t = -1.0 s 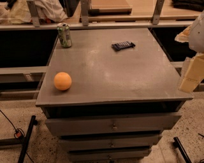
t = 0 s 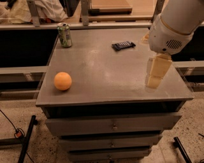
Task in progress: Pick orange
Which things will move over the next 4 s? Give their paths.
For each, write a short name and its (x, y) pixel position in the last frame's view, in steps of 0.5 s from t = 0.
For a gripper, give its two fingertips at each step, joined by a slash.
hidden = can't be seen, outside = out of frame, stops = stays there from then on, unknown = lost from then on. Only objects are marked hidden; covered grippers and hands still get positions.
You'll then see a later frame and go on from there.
robot gripper: (141, 43)/(150, 90) (115, 48)/(126, 90) (93, 52)/(104, 92) (81, 58)/(91, 96) (70, 64)/(79, 99) (62, 67)/(69, 99) (55, 71)/(61, 98) (56, 73)/(61, 94) (57, 75)/(60, 90)

